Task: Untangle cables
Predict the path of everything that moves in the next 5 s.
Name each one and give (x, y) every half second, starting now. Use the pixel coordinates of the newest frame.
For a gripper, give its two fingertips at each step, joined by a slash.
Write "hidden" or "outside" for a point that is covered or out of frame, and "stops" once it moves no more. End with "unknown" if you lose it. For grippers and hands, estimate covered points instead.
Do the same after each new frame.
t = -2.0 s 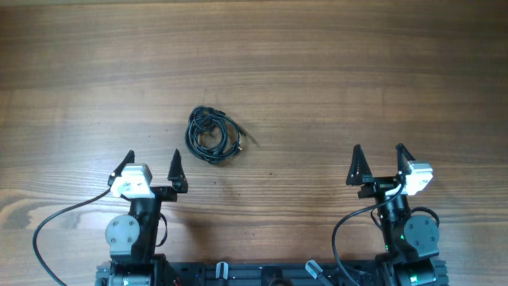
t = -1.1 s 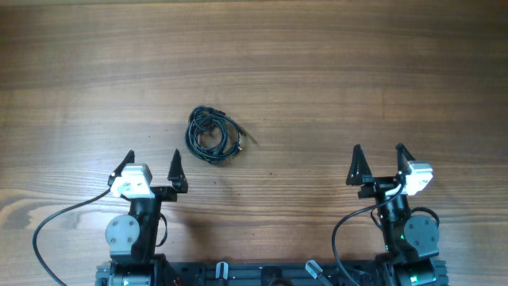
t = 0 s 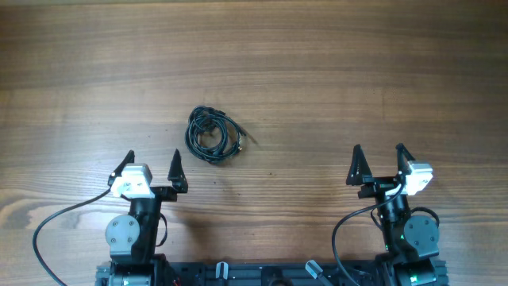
robot's left gripper: (133, 151)/(175, 151) (133, 151)/(175, 151) (133, 151)/(175, 151) (133, 151)/(175, 151) (133, 151)/(175, 151) (132, 150)/(175, 150) (103, 140)/(154, 141) (135, 124)/(178, 118) (148, 130)/(186, 117) (151, 133)/(188, 120) (156, 151)/(190, 134)

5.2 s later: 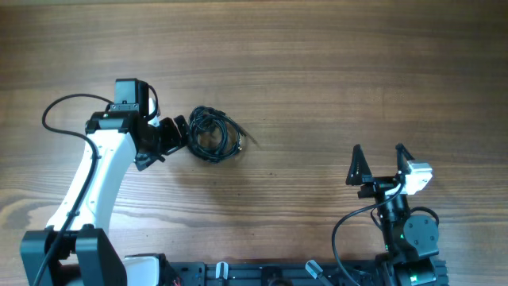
coiled black cable bundle: (214, 134) (214, 134) (214, 134) (214, 134) (214, 134) (214, 134) (214, 134) (217, 136) (232, 145) (241, 159) (241, 159)
robot's left gripper: (159, 156)/(192, 138) (161, 158)/(193, 140) (161, 158)/(193, 140) (161, 151)/(193, 133) (172, 140)/(187, 131) (192, 148)/(218, 135) (187, 141)/(219, 124) (194, 134)/(204, 129) (224, 146)/(225, 145) (221, 146)/(232, 140) (196, 141)/(226, 123)

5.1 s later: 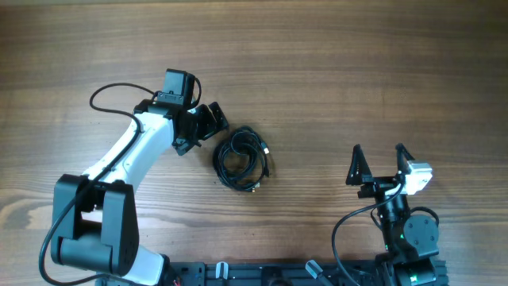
coiled black cable bundle: (241, 159) (242, 159) (252, 165) (262, 170) stops
robot's left gripper: (196, 141)/(226, 123) (197, 160)/(222, 146) (224, 160)/(246, 152) (219, 160)/(251, 148) (219, 160)/(251, 148) (194, 152)/(225, 135) (192, 151)/(221, 135) (201, 147)/(211, 141) (203, 149)/(207, 147) (189, 157)/(221, 140) (189, 157)/(221, 140)

